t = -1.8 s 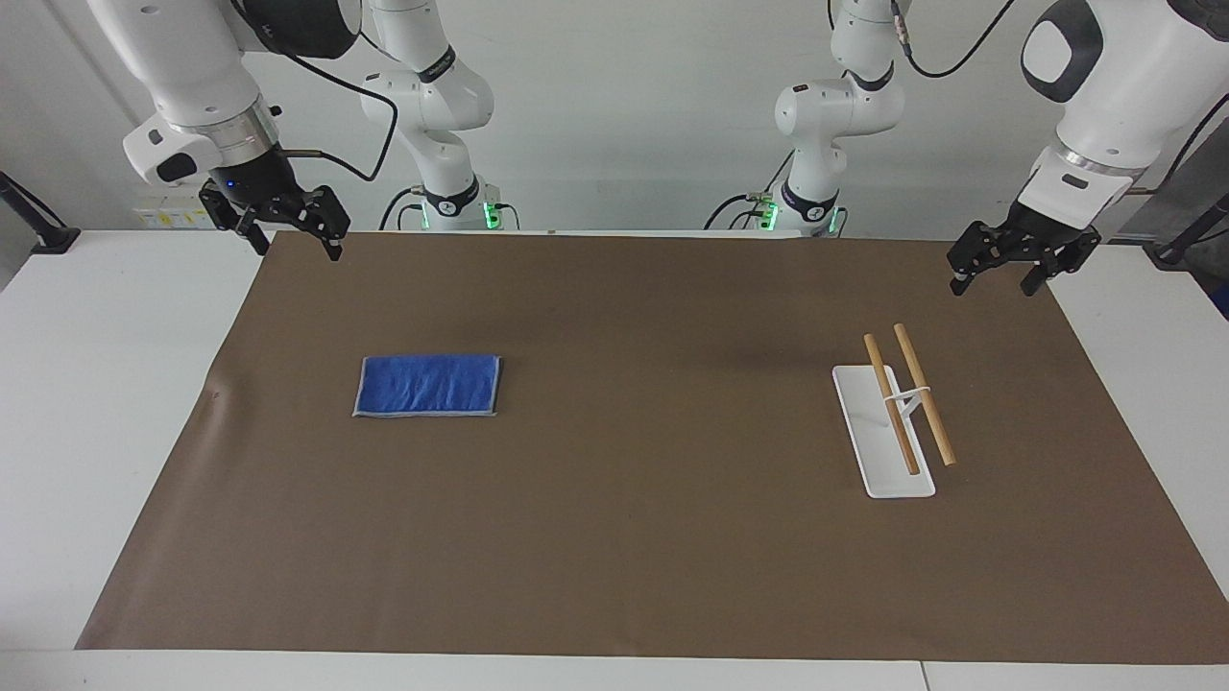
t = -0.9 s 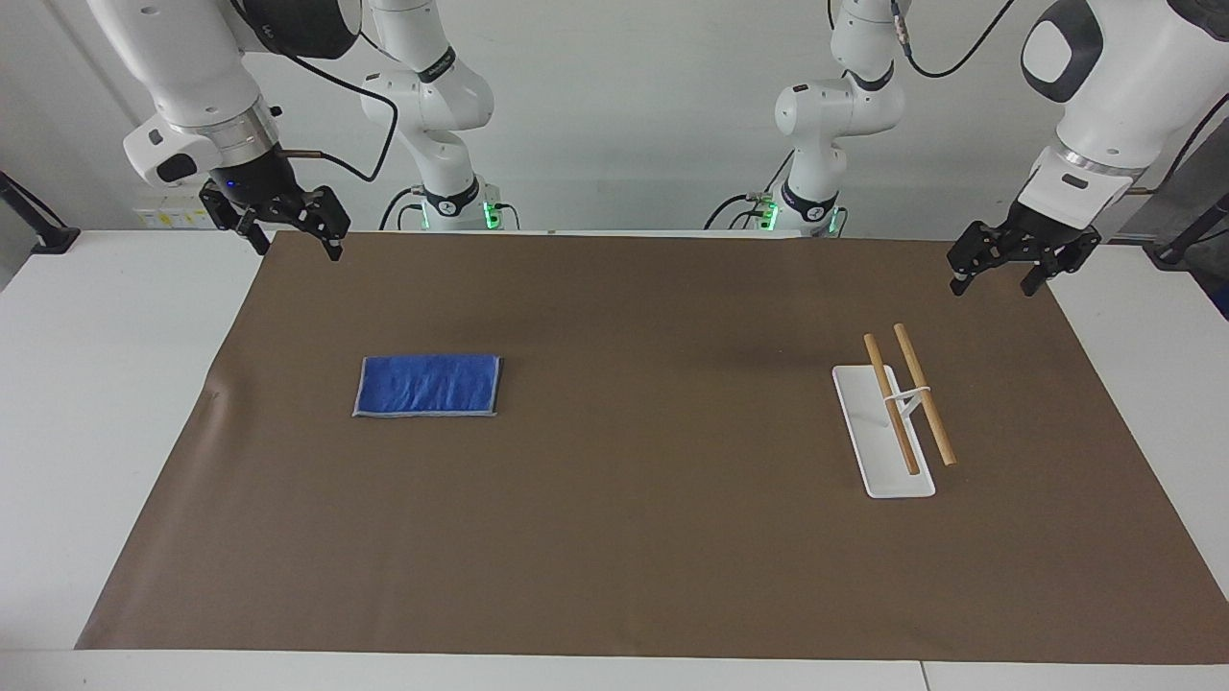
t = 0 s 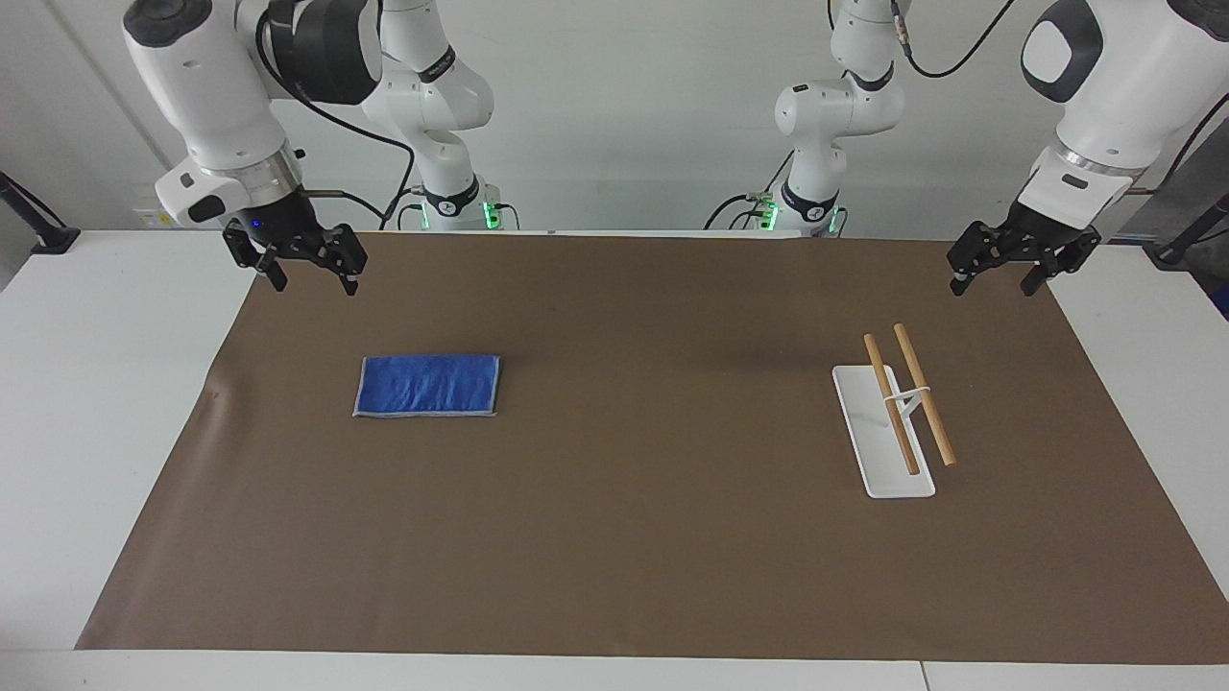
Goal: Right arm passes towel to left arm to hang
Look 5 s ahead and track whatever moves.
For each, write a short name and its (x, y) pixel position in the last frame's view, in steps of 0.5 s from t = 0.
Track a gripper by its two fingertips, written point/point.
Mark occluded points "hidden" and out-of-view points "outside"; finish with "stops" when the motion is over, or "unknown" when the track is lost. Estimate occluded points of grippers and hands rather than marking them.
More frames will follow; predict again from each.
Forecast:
blue towel: (426, 386) (426, 386) (426, 386) (426, 386) (427, 386) (438, 392) (462, 395) (505, 388) (575, 386) (634, 381) (678, 366)
robot's left gripper: (960, 290)/(1026, 290) (960, 290)/(1026, 290) (960, 290)/(1026, 290) (960, 290)/(1026, 290) (961, 290)/(1026, 290) (961, 290)/(1026, 290) (961, 290)/(1027, 290) (957, 295)/(1020, 293) (925, 336)/(966, 322) (875, 361)/(892, 342) (833, 379)/(831, 359)
robot's right gripper: (283, 286)/(349, 290) (345, 366)/(405, 366) (386, 393)/(438, 392) (392, 391)/(442, 389) (396, 390)/(433, 389) (420, 390)/(422, 390) (441, 390)/(443, 390) (491, 378)/(493, 378) (553, 373)/(555, 373) (627, 375)/(628, 375) (665, 359)/(666, 359)

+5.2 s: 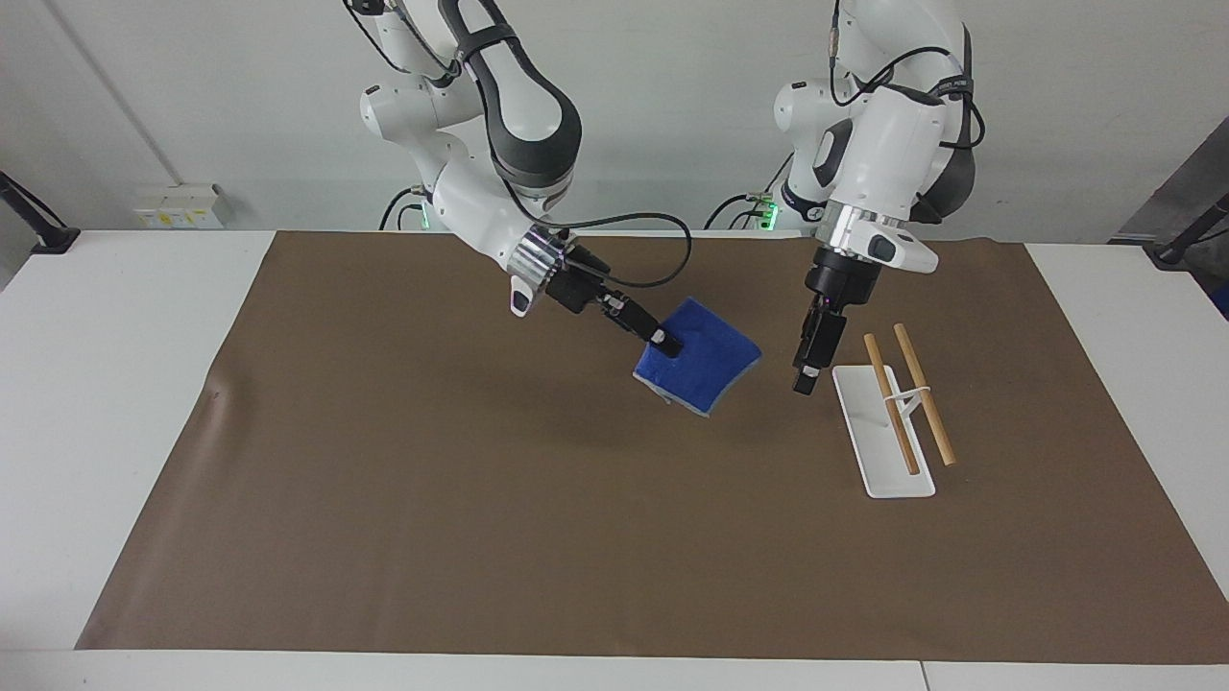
blue towel: (699, 355) (707, 348) (718, 341) (720, 338) (719, 338) (723, 341) (751, 370) (795, 405) (838, 398) (907, 401) (928, 401)
robot's left gripper: (804, 390)/(802, 369) (776, 389)/(775, 366) (778, 388)/(774, 365) (777, 388)/(773, 365) (765, 387)/(765, 379) (771, 385)/(771, 385) (801, 390)/(801, 389) (805, 392)/(805, 391) (881, 403)/(880, 402) (986, 393)/(985, 392) (1019, 390)/(1019, 389)
robot's right gripper: (677, 351)/(677, 351) (687, 345)/(687, 345) (699, 337)/(699, 337) (703, 334)/(703, 334) (703, 334)/(703, 334) (703, 334)/(703, 334) (683, 347)/(687, 346) (589, 395)/(622, 387) (456, 434)/(509, 425) (378, 427)/(440, 420) (300, 360)/(369, 358)

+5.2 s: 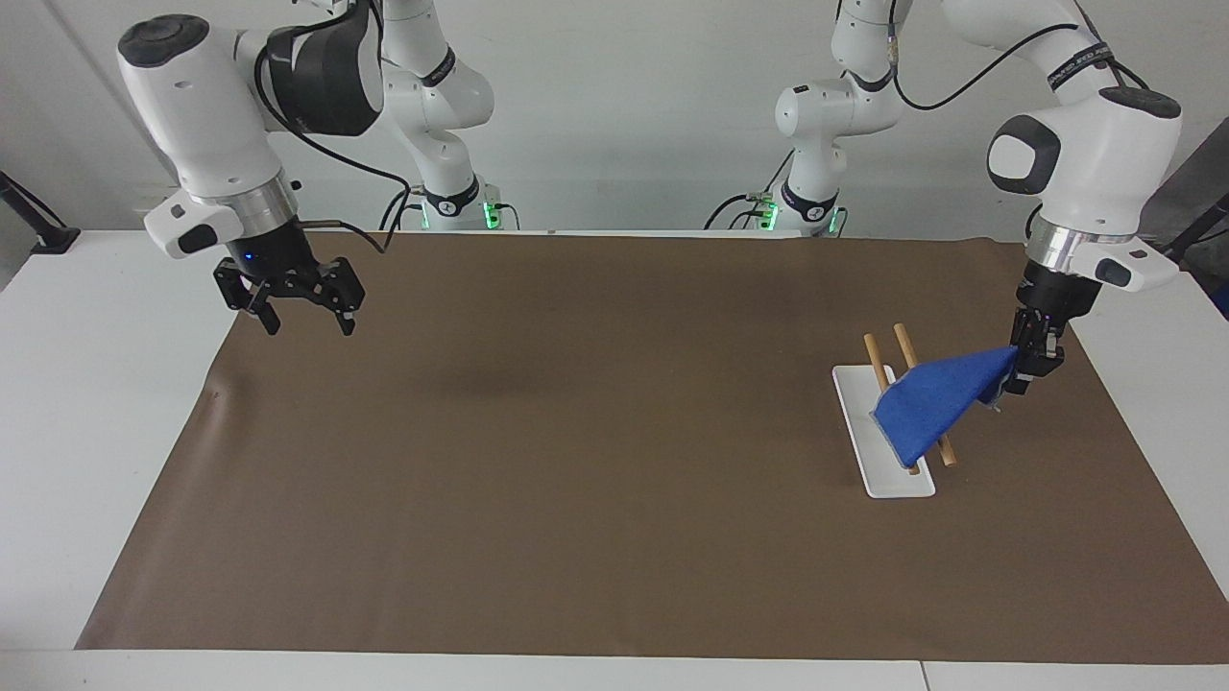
blue towel: (935, 401) (932, 405) (927, 412) (924, 417) (922, 419) (914, 424) stops
robot's left gripper: (1017, 390)/(1017, 390) (1007, 394)/(1007, 393) (1007, 425)/(1007, 424) (1012, 431)/(1012, 430) (1014, 437)/(1009, 425) (1038, 440)/(1023, 414) (1055, 441)/(1038, 414) (1009, 423)/(1009, 396) (991, 374)/(1009, 353) (972, 324)/(1006, 311) (962, 297)/(1008, 288)
robot's right gripper: (278, 331)/(347, 331) (264, 274)/(331, 279) (267, 276)/(333, 281) (269, 276)/(335, 281) (270, 276)/(336, 281) (281, 260)/(345, 264) (272, 251)/(339, 256) stops

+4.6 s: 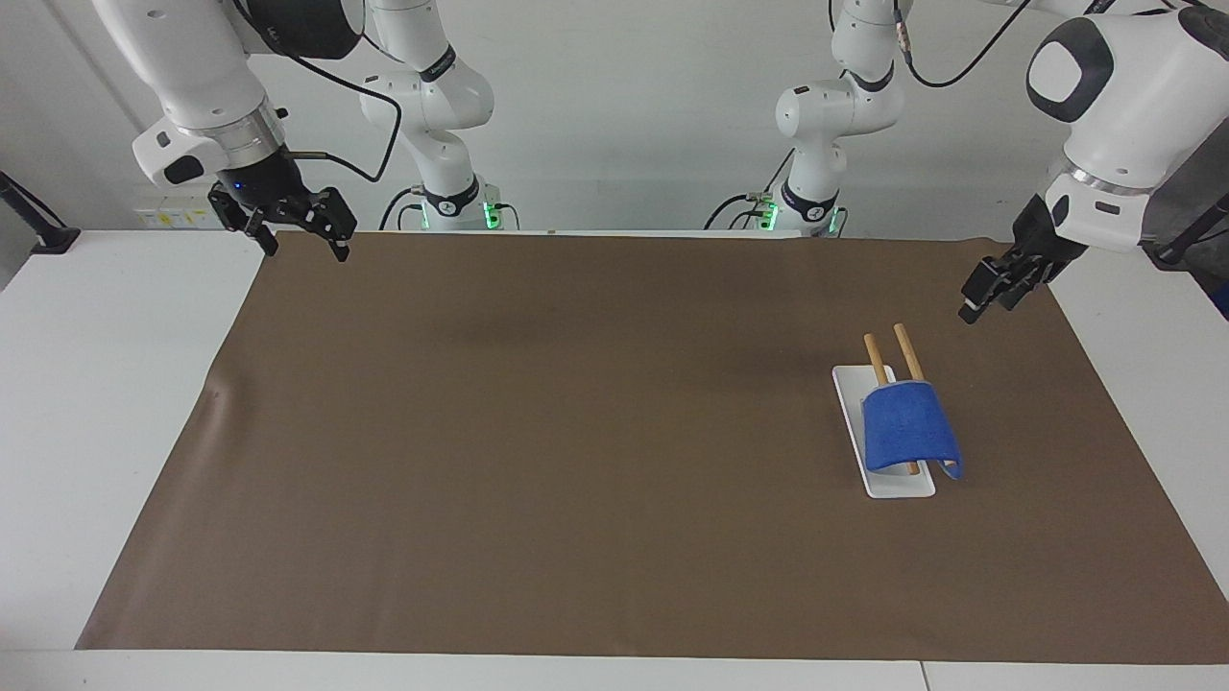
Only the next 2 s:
robot's left gripper: (971, 317)/(1008, 304) (962, 292)/(1011, 282) (954, 278)/(1015, 267) (956, 277)/(1017, 267) (962, 284)/(1025, 274)

